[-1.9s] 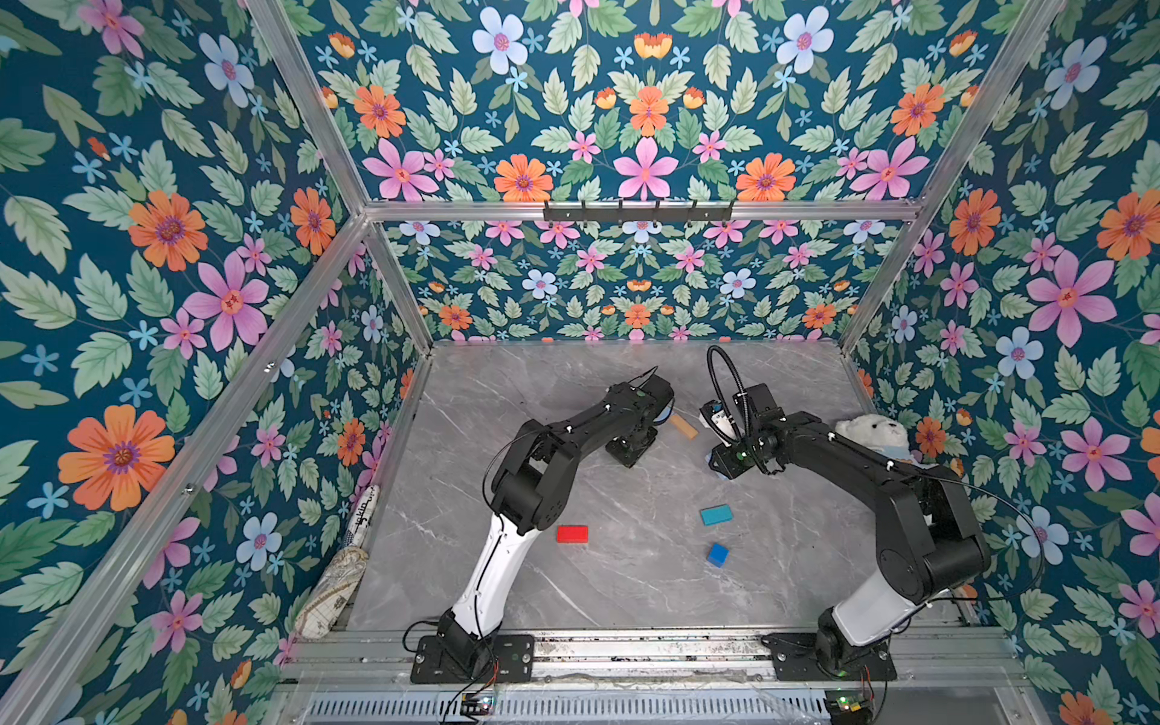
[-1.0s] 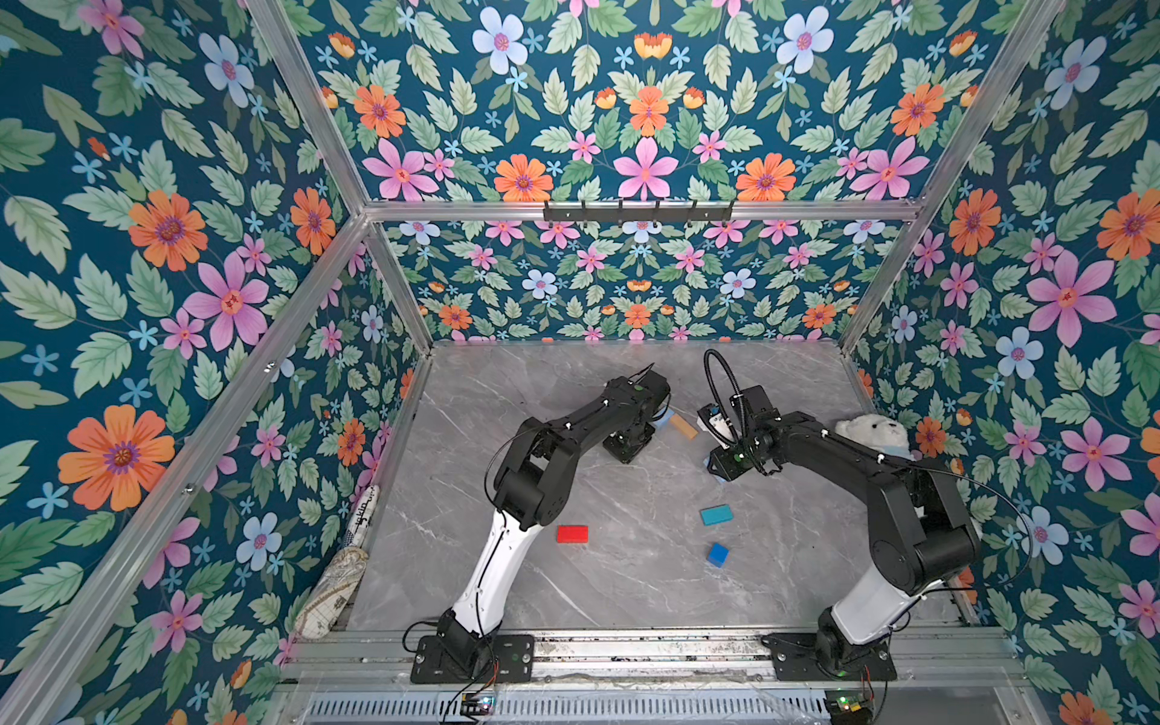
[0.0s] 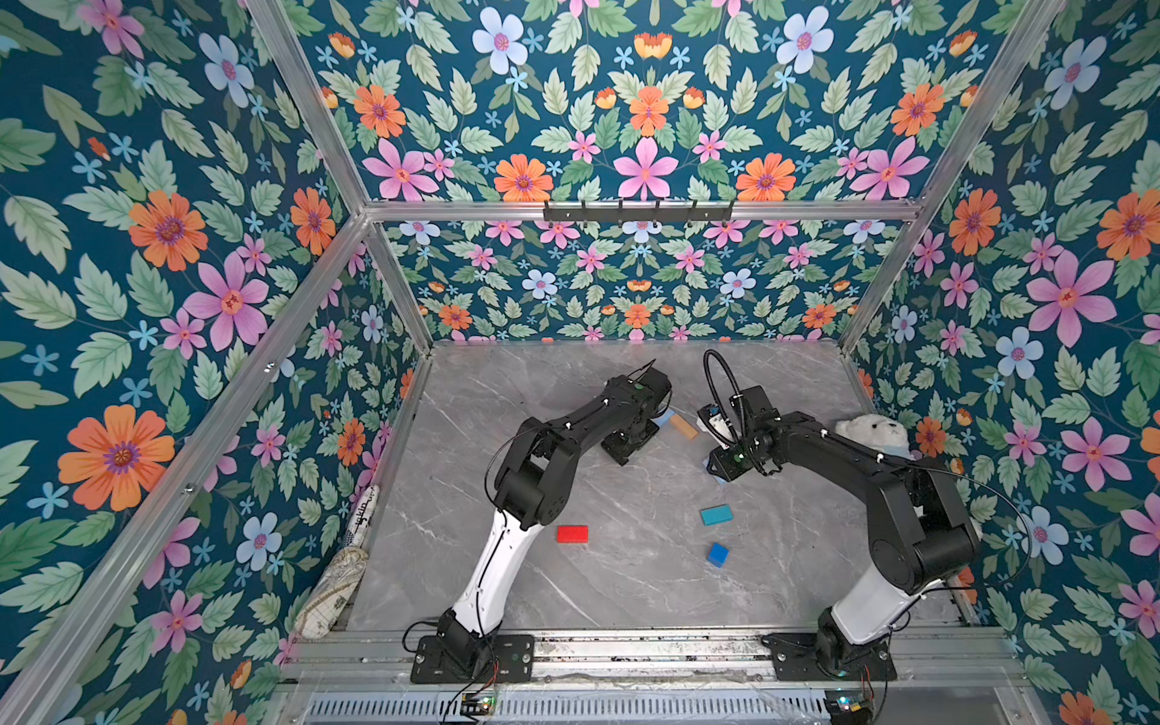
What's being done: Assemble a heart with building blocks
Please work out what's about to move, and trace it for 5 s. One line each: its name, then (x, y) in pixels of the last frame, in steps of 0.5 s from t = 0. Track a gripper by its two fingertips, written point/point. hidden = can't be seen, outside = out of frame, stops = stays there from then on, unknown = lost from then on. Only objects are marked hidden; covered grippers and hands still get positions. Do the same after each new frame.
light blue rectangular block: (716, 464) hidden hidden hidden (680, 446) stops
robot's left gripper: (618, 461)/(640, 440) (609, 439)/(644, 418) (560, 435)/(599, 419) (550, 434)/(589, 419) stops
robot's right gripper: (708, 471)/(718, 465) (702, 448)/(714, 446) (678, 442)/(690, 448) stops

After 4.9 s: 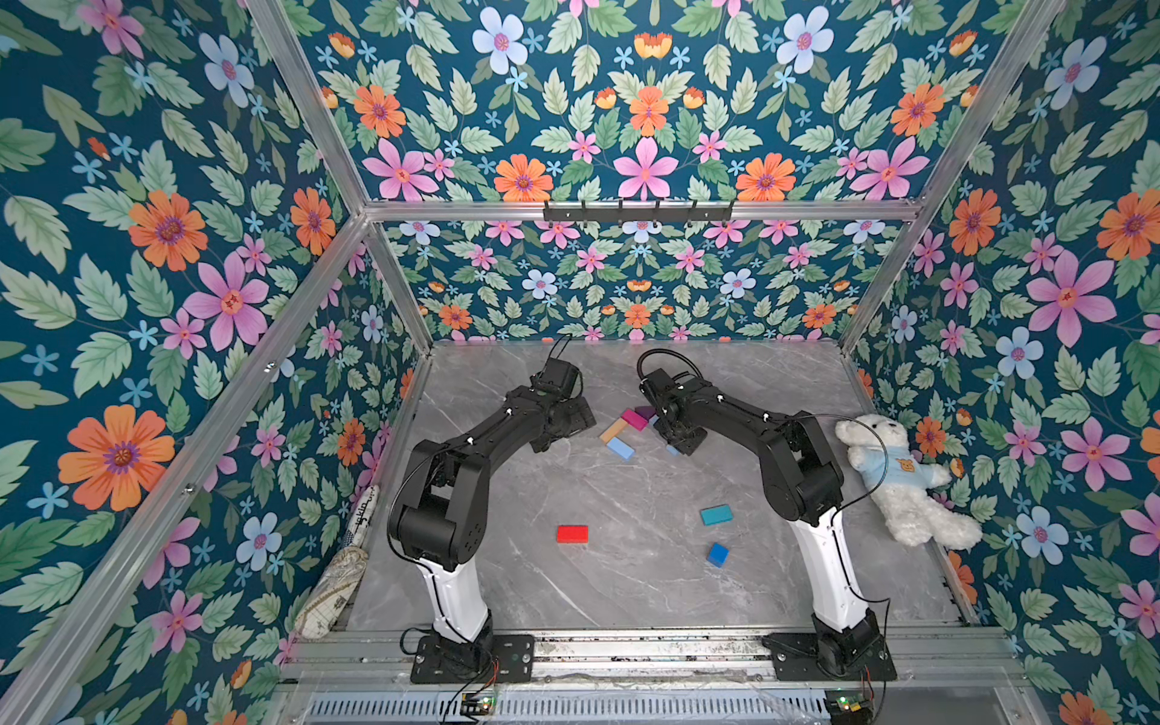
robot's left gripper: (547, 438)/(585, 420) (546, 440)/(583, 421) (545, 441)/(582, 423) (540, 445)/(577, 424) (558, 516)/(587, 480) (567, 551)/(589, 511) (572, 555)/(588, 523) (575, 551)/(583, 535) (590, 506)/(600, 494) (621, 485)/(631, 475) (642, 482)/(652, 473)
robot's right gripper: (677, 440)/(687, 448) (679, 442)/(688, 449) (672, 438)/(698, 459) (672, 424)/(711, 448) (718, 506)/(743, 472) (724, 534)/(730, 500) (716, 526)/(720, 495) (710, 518)/(711, 508) (711, 480)/(718, 470) (721, 429)/(735, 427) (726, 433)/(739, 430)

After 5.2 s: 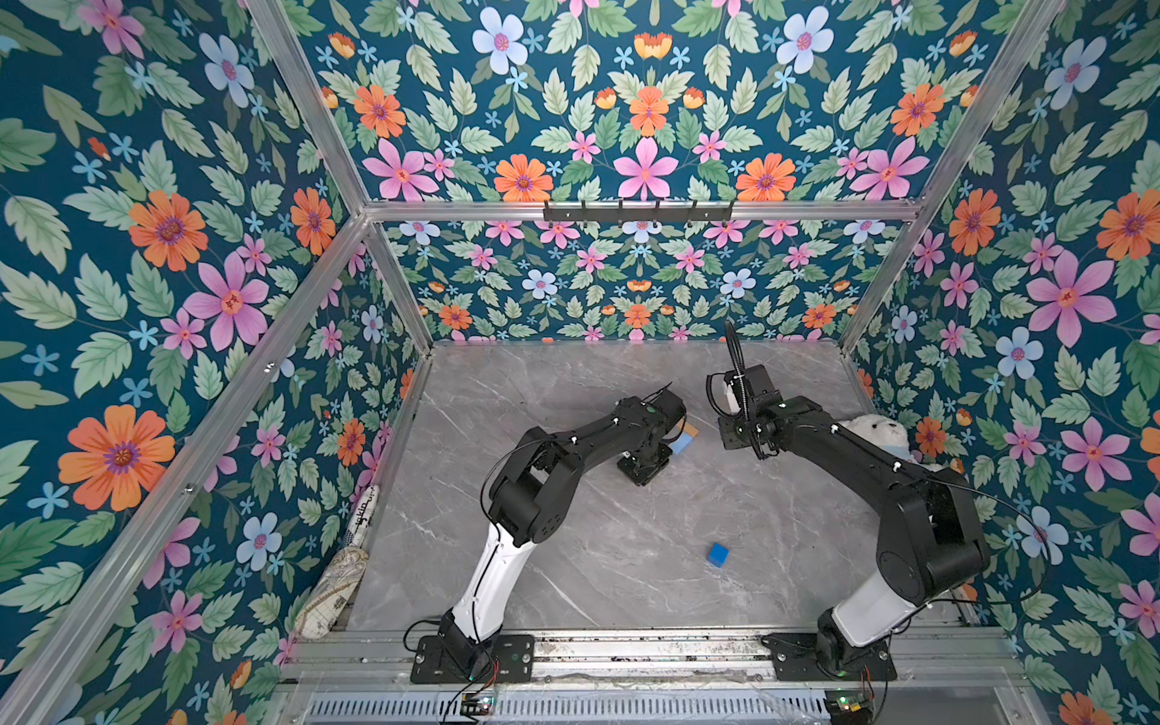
robot's left gripper: (642, 483)/(652, 473) (644, 483)/(653, 474) (644, 483)/(654, 474) (649, 486)/(658, 477) (647, 478)/(656, 468) (645, 479)/(654, 469) (644, 479)/(653, 469) (645, 478)/(655, 468) (644, 477)/(656, 464) (637, 474)/(662, 448) (605, 434)/(639, 410)
robot's right gripper: (726, 434)/(739, 431) (724, 436)/(737, 433) (724, 437)/(737, 435) (724, 440)/(737, 437) (724, 441)/(737, 438) (723, 442)/(736, 439) (723, 442)/(736, 439) (723, 442)/(736, 440) (722, 444)/(735, 442) (721, 446)/(734, 444) (706, 463)/(719, 469)

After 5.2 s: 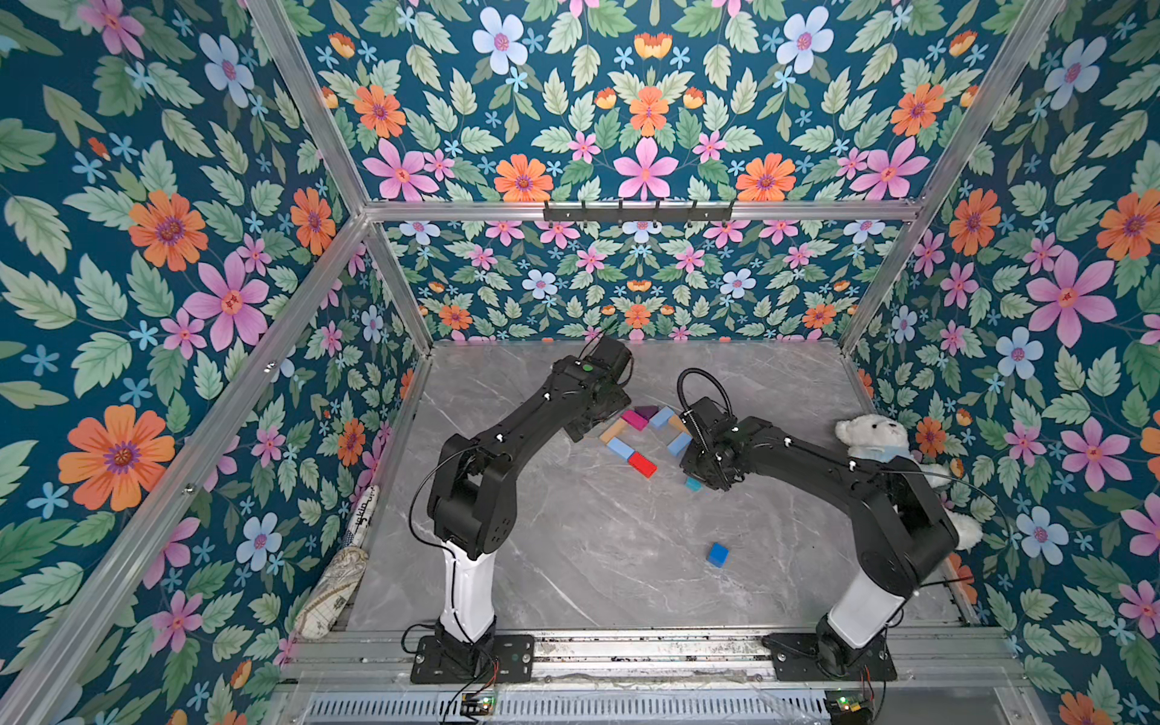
teal rectangular block: (696, 478) (671, 473) (668, 472) stops
robot's left gripper: (580, 430)/(614, 406) (558, 435)/(592, 410) stops
robot's right gripper: (690, 470)/(702, 477) (667, 467)/(679, 474) (665, 466)/(676, 473) stops

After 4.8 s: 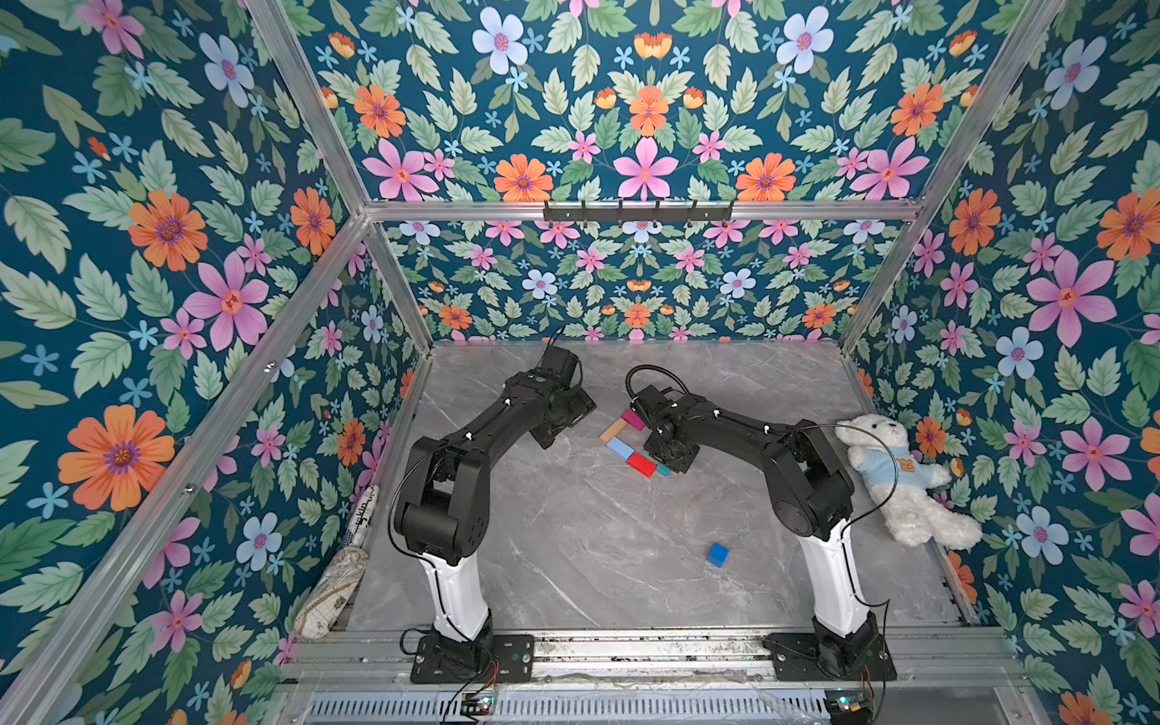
robot's right gripper: (665, 458)/(676, 465) (665, 458)/(675, 465) (658, 454)/(683, 470) (670, 415)/(672, 416) (670, 423)/(671, 424) (672, 436)/(673, 436) (673, 437)/(675, 437) (674, 434)/(675, 435) (677, 432)/(679, 433) (678, 435)/(680, 436) (673, 410)/(682, 415)

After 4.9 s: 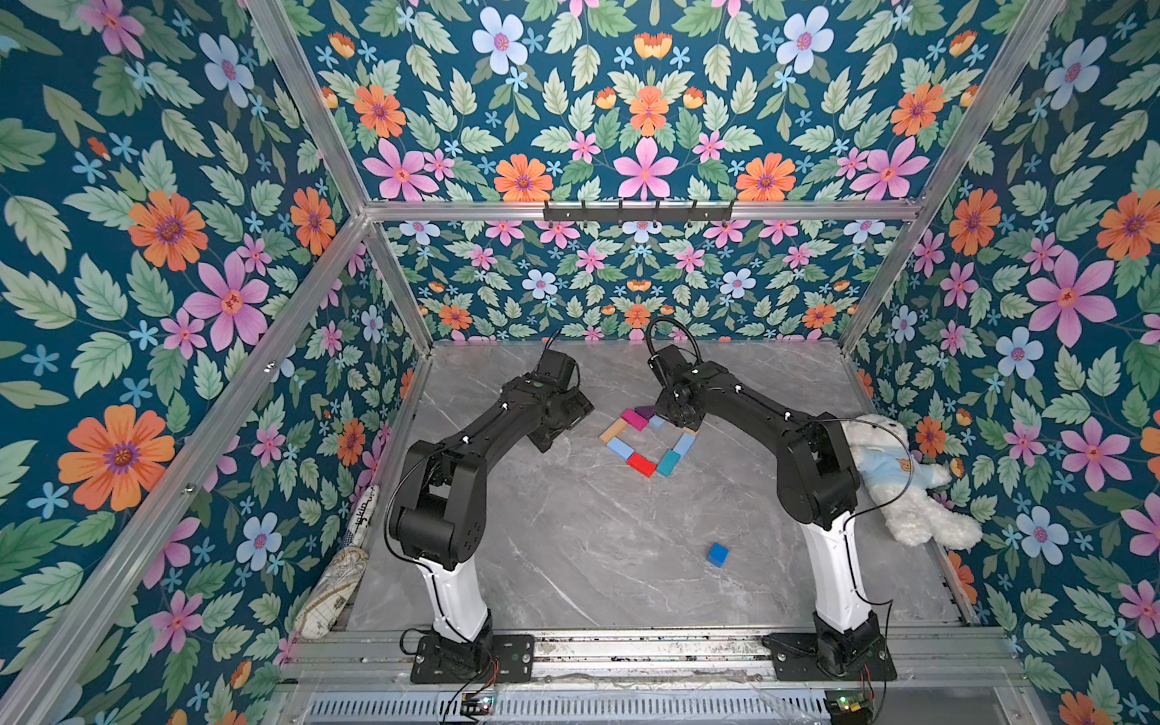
blue cube block: (718, 555) (718, 555) hidden hidden hidden (663, 502) (661, 495) (658, 484) stops
robot's right gripper: (675, 416)/(677, 417) (686, 487)/(716, 491) (703, 550)/(733, 550) (707, 556)/(731, 554) (701, 547)/(720, 545) (661, 511)/(679, 509) (648, 493)/(666, 493) (651, 481)/(669, 482) stops

